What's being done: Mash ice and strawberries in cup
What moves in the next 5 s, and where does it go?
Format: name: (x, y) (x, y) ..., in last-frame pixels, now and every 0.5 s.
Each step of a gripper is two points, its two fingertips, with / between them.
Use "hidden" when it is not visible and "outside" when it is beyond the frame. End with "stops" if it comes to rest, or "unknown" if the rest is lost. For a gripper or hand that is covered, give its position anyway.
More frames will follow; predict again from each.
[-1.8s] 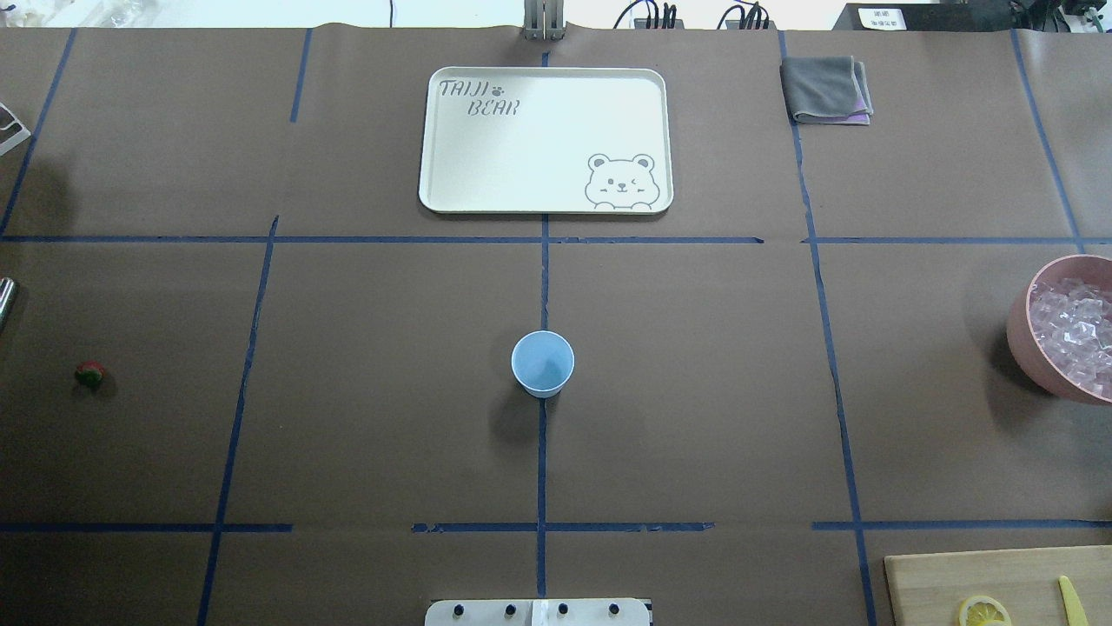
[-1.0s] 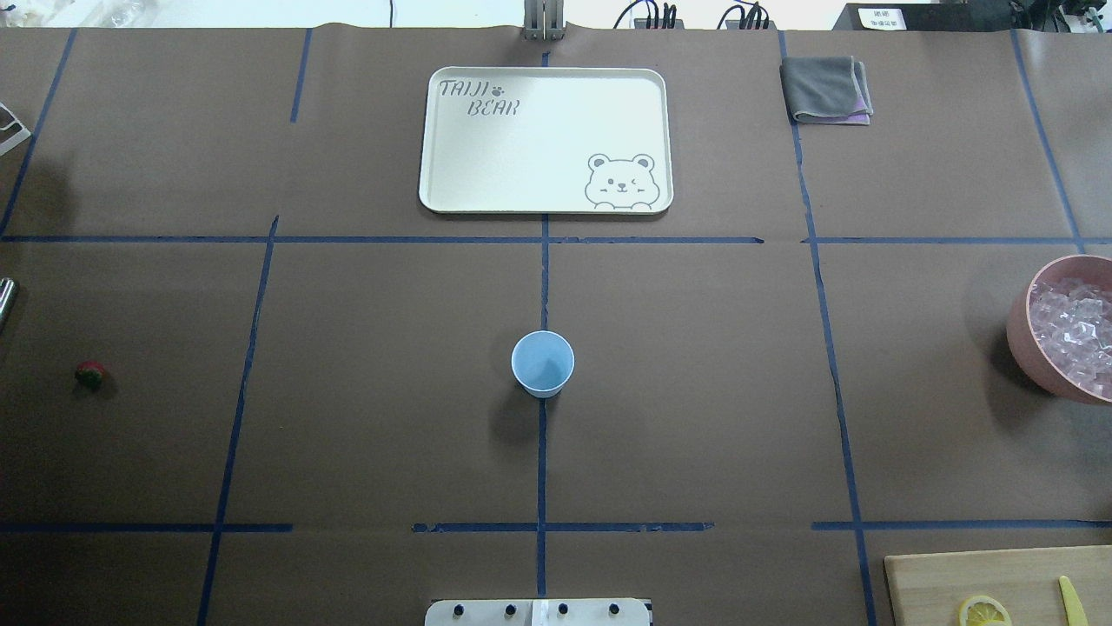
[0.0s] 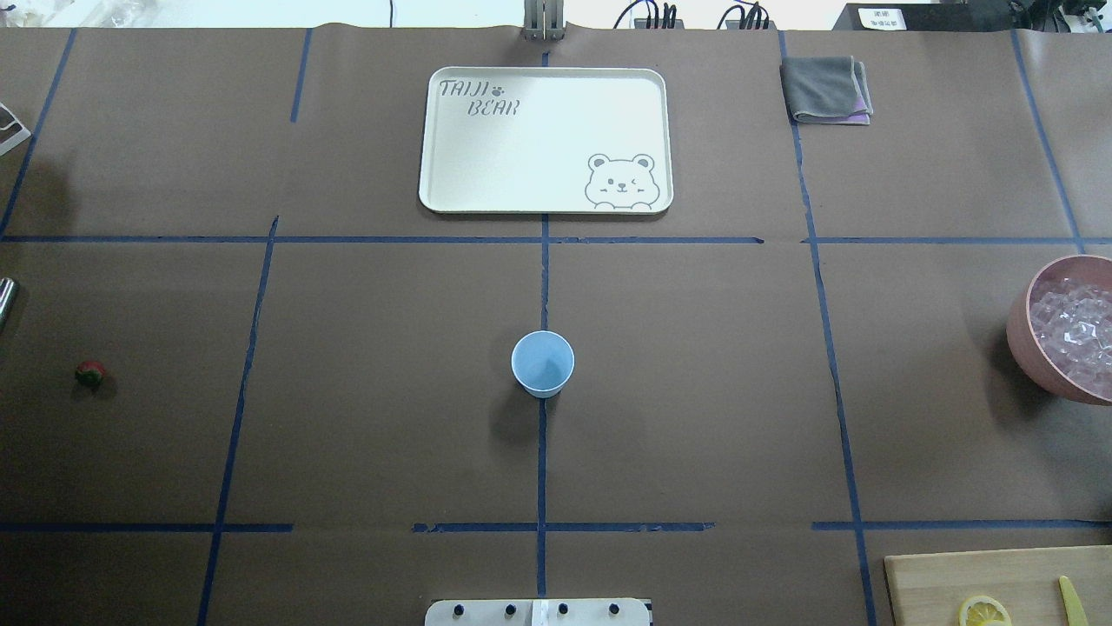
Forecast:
clear ice cube: (1089, 313) (1089, 313) (1089, 313) (1089, 313) (1089, 313) (1089, 313) (1089, 313) (1090, 312) (1092, 312) (1097, 266) (1003, 217)
robot's right gripper: outside outside (1089, 297)/outside (1080, 306)/outside (1073, 306)/outside (1070, 310)/outside (1068, 315)/(1109, 309) (1070, 315)/(1107, 310) (1079, 314)/(1096, 311) (1102, 269)/outside (1005, 196)/(1023, 194)

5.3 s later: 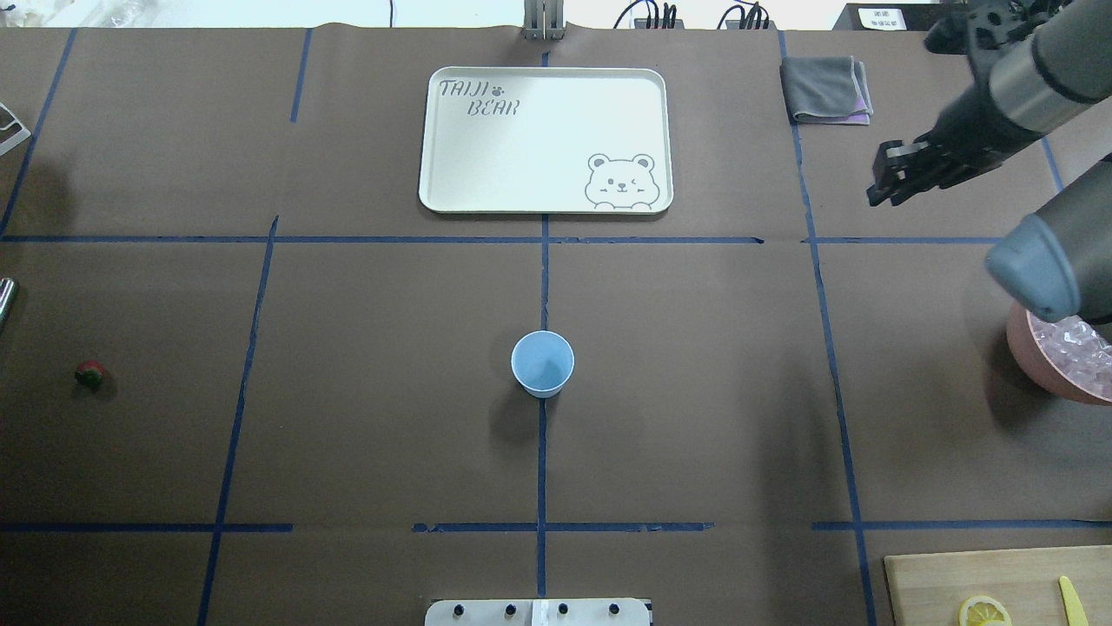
clear ice cube: (884, 202) (681, 291) (591, 341) (543, 354) (539, 359) (537, 362) (533, 372) stops
robot's right gripper: (863, 203)/(881, 203) (664, 290)/(683, 289) (572, 342)/(592, 339) (534, 346)/(553, 344) (527, 357)/(546, 355) (509, 358)/(565, 352) (528, 326)/(607, 321) (730, 268)/(811, 259) (940, 260)/(1013, 244) (1028, 274)/(1096, 264) (1057, 298)/(1110, 295)

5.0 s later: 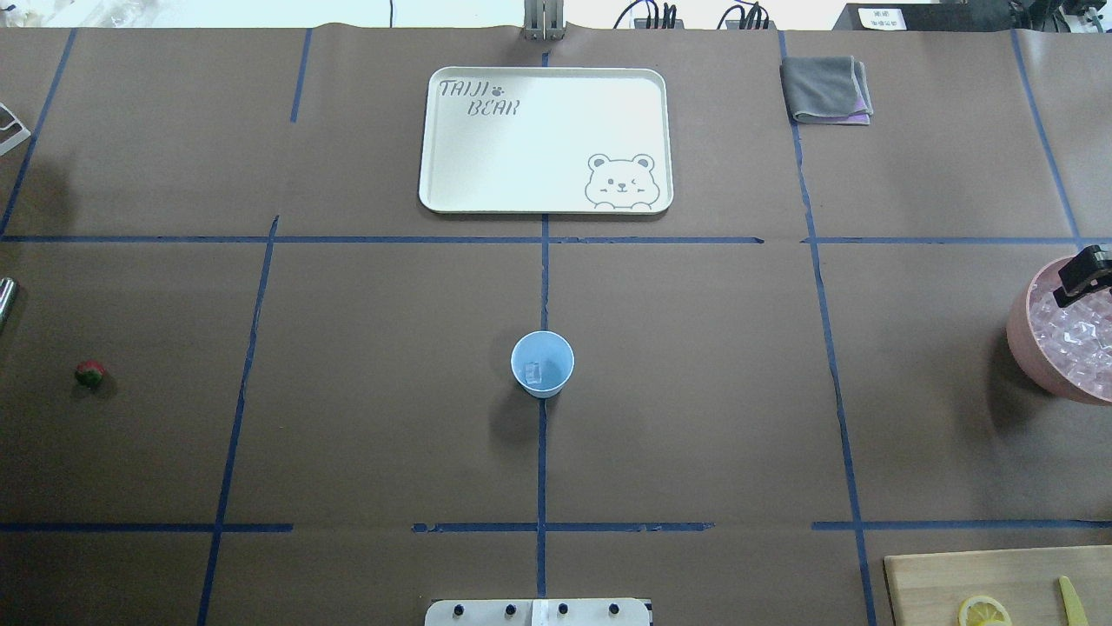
robot's right gripper: (1058, 299)/outside (1079, 320)/outside (1084, 328)/outside (1079, 325)/outside (1071, 324)/outside (1066, 328)/(1108, 328) (1064, 334)/(1106, 333) (1060, 339)/(1102, 339) stops

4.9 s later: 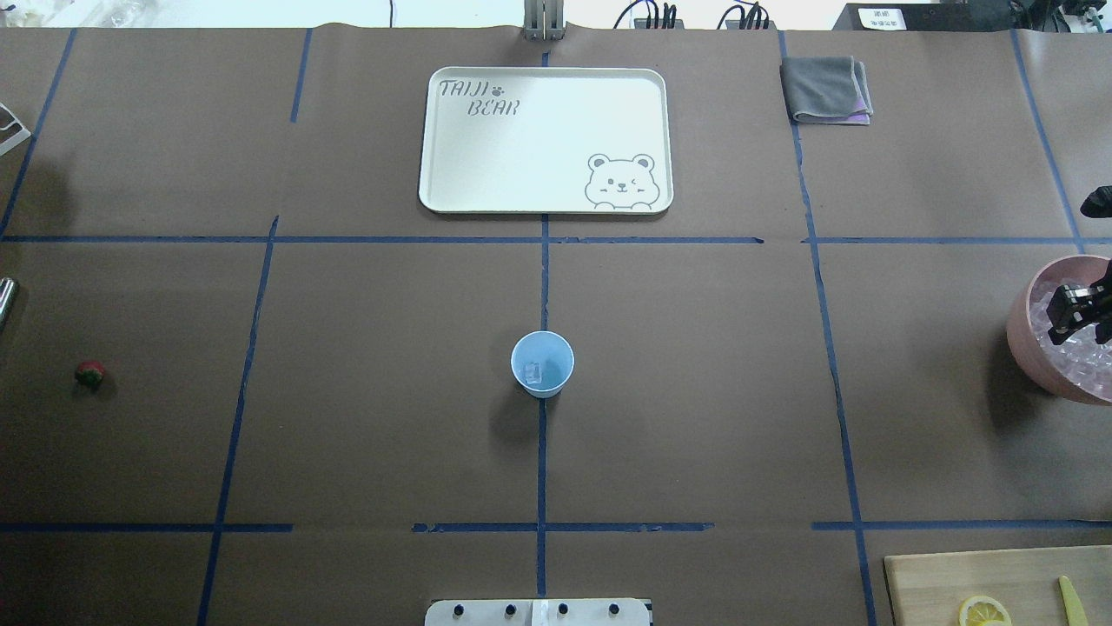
clear ice cube: (1079, 341) (1079, 341) (1079, 341) (1058, 316) (1014, 265) (898, 235) (715, 279) (595, 333) (551, 351) (541, 360) (534, 364)
robot's right gripper: (1054, 339)/(1095, 337) (1056, 339)/(1095, 338) (1058, 339)/(1094, 338) (1060, 328)/(1079, 327) (1033, 269)/(1051, 267) (877, 235)/(895, 232) (699, 278)/(718, 276) (585, 328)/(604, 326) (542, 345)/(561, 343) (531, 357)/(550, 355) (516, 356)/(557, 353)

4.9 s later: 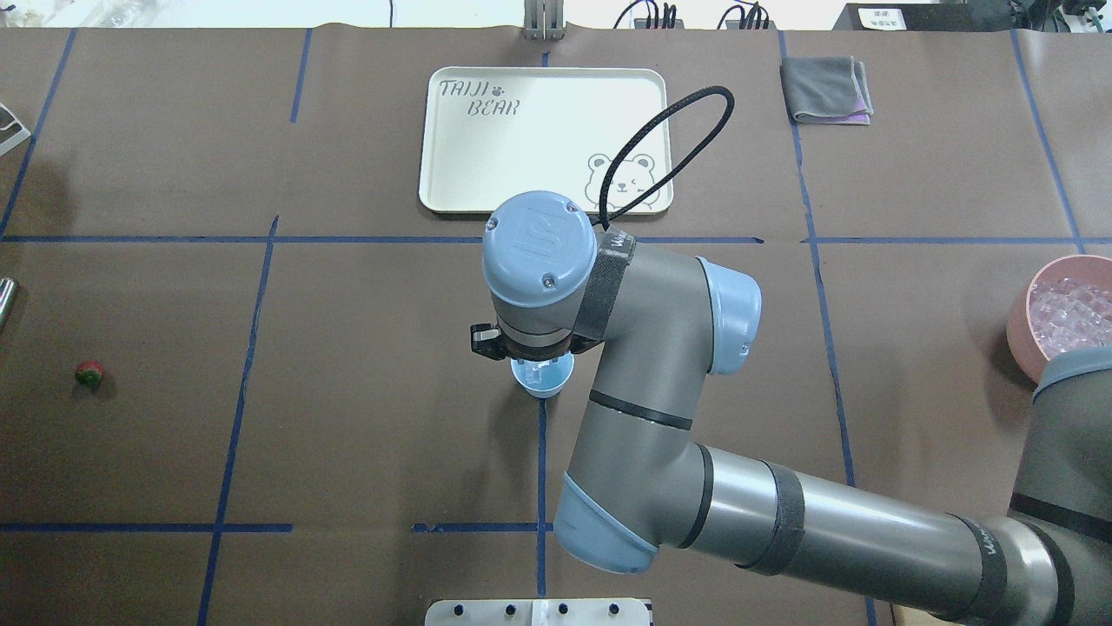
robot's right gripper: (522, 357)/(553, 354) (506, 338)/(580, 335) (668, 251)/(744, 248) (927, 228)/(1002, 207) (1068, 285)/outside (1097, 329)/outside (1103, 340)/outside (1107, 345)/outside (1106, 344)/outside (1100, 338)/outside (1100, 338)/outside

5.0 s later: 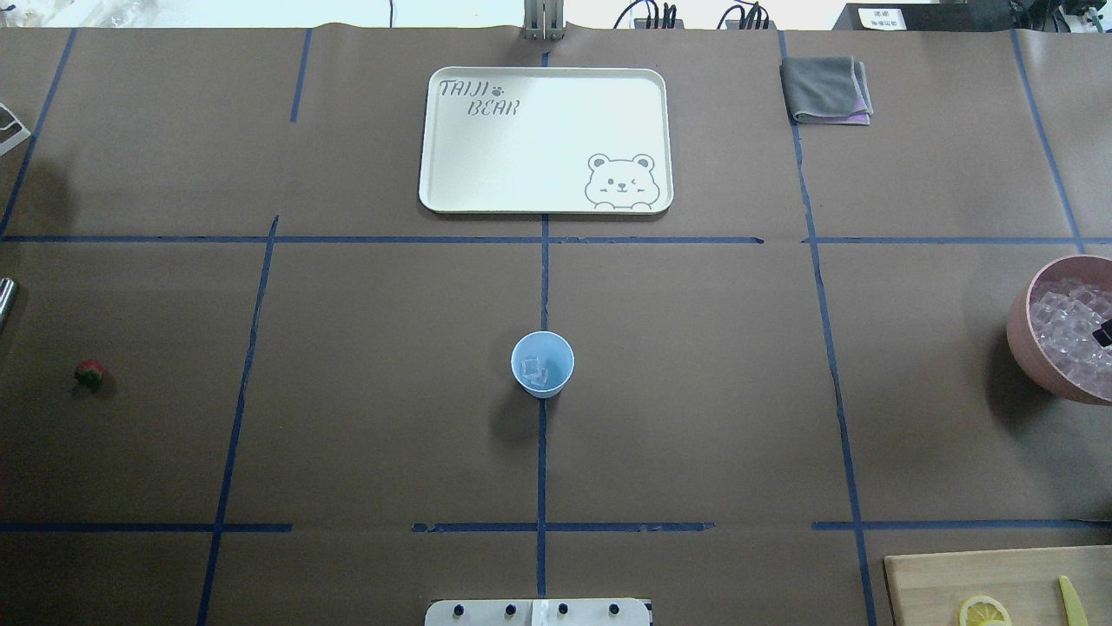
clear ice cube: (1107, 355) (1107, 355) (1107, 355) (1101, 343) (1056, 291) (841, 313) (647, 334) (585, 349) (550, 358) stops
robot's right gripper: (1100, 339)/outside (1100, 342)/outside (1099, 341)/outside (1098, 332)/(1110, 325) (1053, 266)/(1067, 260) (817, 254)/(833, 251) (624, 334)/(642, 333) (557, 347)/(574, 346) (539, 354)/(556, 352) (522, 352)/(563, 350) (501, 328)/(575, 328)

